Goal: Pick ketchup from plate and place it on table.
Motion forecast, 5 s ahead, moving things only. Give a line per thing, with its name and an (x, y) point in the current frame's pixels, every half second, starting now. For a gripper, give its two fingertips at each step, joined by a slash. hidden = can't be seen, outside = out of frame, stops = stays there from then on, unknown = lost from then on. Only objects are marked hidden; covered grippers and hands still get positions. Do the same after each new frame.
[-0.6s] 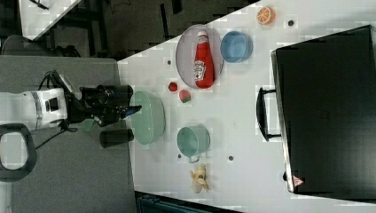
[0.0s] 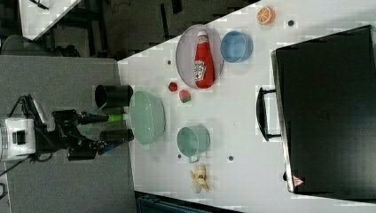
red ketchup bottle: (203, 62) (203, 62) (203, 62) (203, 62) (203, 61) (203, 59) (203, 57) (186, 54) (169, 51) (182, 73) (196, 94)
black two-finger gripper: (109, 118)/(124, 141) (134, 100)/(149, 116) (159, 85)/(172, 96) (186, 74)/(195, 78) (196, 71)/(203, 73) (201, 70)/(208, 71) (207, 70)/(213, 69) (192, 68)/(198, 68) (175, 67)/(180, 66) (187, 89)/(192, 89) (198, 110)/(204, 112)

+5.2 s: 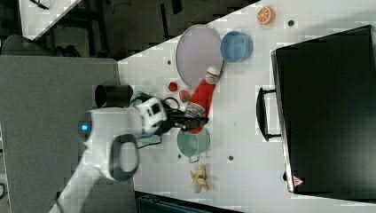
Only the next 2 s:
red ketchup bottle: (201, 103) (231, 116) stops
black two-finger gripper: (203, 119)/(209, 121) (223, 126)/(230, 132) (189, 118)/(199, 127) (156, 110)/(169, 123) (123, 101)/(139, 118)

